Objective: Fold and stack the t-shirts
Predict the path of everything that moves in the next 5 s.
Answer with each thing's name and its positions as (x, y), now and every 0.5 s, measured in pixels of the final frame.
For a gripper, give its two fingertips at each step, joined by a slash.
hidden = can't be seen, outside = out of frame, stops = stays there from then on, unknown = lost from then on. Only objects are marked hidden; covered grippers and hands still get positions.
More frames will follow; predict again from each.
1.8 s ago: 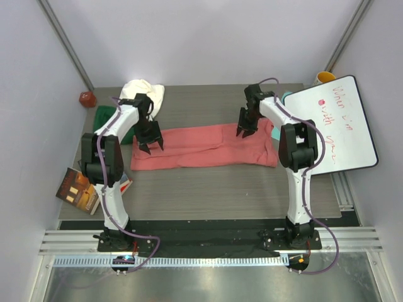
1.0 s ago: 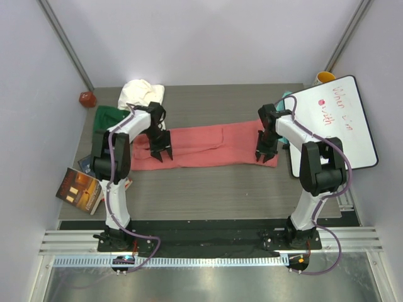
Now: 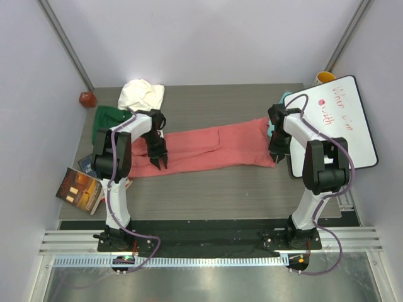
coral red t-shirt: (207, 148) (207, 149) (206, 150) (205, 151) (204, 152) (197, 146) (192, 141) (191, 140) (191, 140) (191, 140) (204, 140)
robot's left gripper: (161, 169)/(166, 168) (161, 169)/(165, 168) (160, 170)/(163, 169) (158, 174)/(161, 173) (156, 175)/(158, 174) (153, 177)/(156, 176) (154, 178)/(157, 177) (170, 162)/(174, 160) (172, 158)/(176, 157) (167, 172)/(169, 171) (186, 173)/(187, 173)
robot's right gripper: (276, 162)/(277, 162) (271, 151)/(272, 151) (267, 163)/(268, 163) (268, 163)/(269, 163) (270, 162)/(271, 163) (263, 148)/(264, 148) (248, 127)/(251, 128) (240, 100)/(245, 102) (212, 137)/(217, 138) (217, 141)/(218, 141) (231, 134)/(232, 135)

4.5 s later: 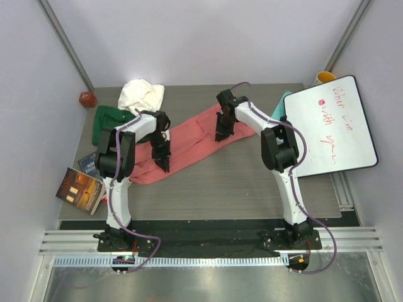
coral red t-shirt: (191, 140) (204, 140) (210, 142) stops
robot's left gripper: (167, 172)/(169, 171) (186, 173)/(187, 173) (205, 175)/(206, 175) (209, 179)/(214, 181) (203, 176)/(209, 178) (203, 166)/(210, 169) (197, 168)/(203, 171) (199, 167)/(205, 169) (200, 171)/(206, 173) (199, 175)/(205, 177) (194, 171)/(199, 174)
robot's right gripper: (217, 141)/(218, 141) (231, 134)/(232, 135) (238, 126)/(241, 127) (239, 128)/(243, 130) (236, 131)/(241, 133) (240, 110)/(245, 112) (228, 135)/(233, 137) (228, 139)/(232, 140) stops

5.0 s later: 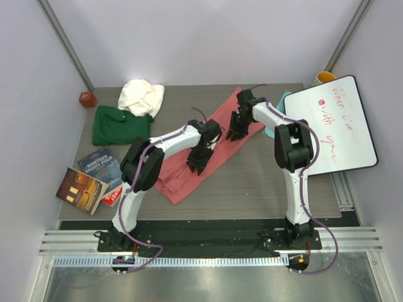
coral red t-shirt: (211, 144) (208, 143) (206, 143) (205, 144) (207, 144) (214, 144) (224, 144) stops
robot's left gripper: (194, 171)/(199, 174) (184, 164)/(189, 166) (172, 157)/(178, 158) (166, 162)/(171, 164) (165, 169)/(171, 171) (181, 179)/(186, 181) (197, 183)/(204, 186) (186, 170)/(196, 174) (183, 175)/(195, 177) (176, 180)/(187, 180) (176, 185)/(187, 184)
robot's right gripper: (227, 139)/(231, 141) (226, 140)/(230, 141) (226, 140)/(230, 141) (228, 140)/(232, 141) (238, 136)/(242, 137) (235, 125)/(239, 126) (246, 117)/(251, 119) (249, 134)/(256, 137) (244, 171)/(252, 175) (241, 193)/(250, 198) (227, 196)/(235, 201)

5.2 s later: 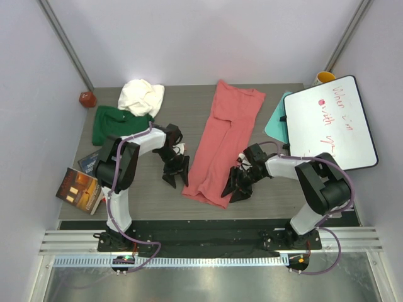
coral red t-shirt: (224, 144) (224, 144) (224, 144) (225, 140) (228, 128) (230, 123) stops
robot's left gripper: (177, 187)/(188, 185) (180, 191)/(190, 189) (186, 194)/(187, 194) (186, 184)/(186, 184) (193, 143)/(193, 143) (200, 134)/(200, 134) (213, 126)/(213, 126) (214, 128)/(214, 128) (212, 131)/(212, 131) (208, 129)/(212, 129) (202, 127)/(207, 125)
robot's right gripper: (222, 196)/(230, 201) (219, 198)/(226, 202) (223, 202)/(224, 202) (225, 191)/(225, 191) (223, 168)/(223, 168) (236, 147)/(236, 147) (238, 141)/(238, 141) (240, 143)/(240, 143) (241, 143)/(242, 143) (242, 135)/(245, 136) (241, 131)/(243, 133)

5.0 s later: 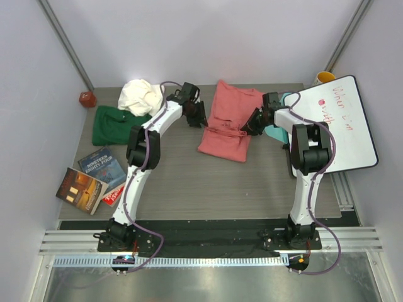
coral red t-shirt: (231, 121) (233, 119) (233, 119) (233, 120) (233, 120) (233, 120) (232, 122) (232, 123) (231, 124) (233, 131) (228, 140)
robot's left gripper: (202, 127)/(207, 125) (188, 123)/(197, 120) (204, 131)/(213, 130) (213, 149)/(221, 148) (213, 149)/(220, 149) (213, 150)/(219, 150) (213, 152)/(218, 151) (214, 157)/(218, 158) (213, 160)/(216, 161) (212, 165)/(215, 166) (208, 181)/(213, 182)
robot's right gripper: (241, 131)/(243, 133) (246, 124)/(248, 126) (249, 130)/(251, 133) (251, 129)/(253, 131) (250, 106)/(252, 108) (224, 128)/(225, 129) (227, 135)/(228, 136) (228, 130)/(230, 131) (230, 127)/(231, 128) (241, 127)/(242, 128) (240, 126)/(243, 127)

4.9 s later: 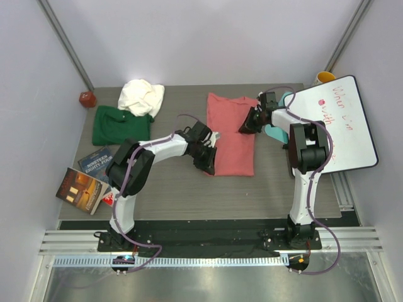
coral red t-shirt: (231, 136) (222, 151) (222, 151) (222, 151) (222, 151) (222, 151) (221, 150) (221, 149) (222, 140) (225, 129) (228, 125)
robot's left gripper: (212, 174)/(214, 175) (194, 183)/(208, 186) (187, 168)/(202, 169) (181, 180)/(195, 180) (182, 180)/(195, 180) (182, 180)/(195, 180) (187, 184)/(196, 183) (190, 185)/(190, 185) (193, 156)/(193, 156) (202, 124)/(202, 124) (209, 115)/(209, 115)
robot's right gripper: (240, 130)/(242, 131) (246, 118)/(251, 121) (250, 161)/(256, 165) (246, 182)/(252, 186) (237, 191)/(244, 195) (231, 186)/(238, 190) (227, 189)/(232, 193) (228, 194)/(228, 194) (229, 174)/(229, 174) (243, 139)/(243, 139) (245, 126)/(245, 126)

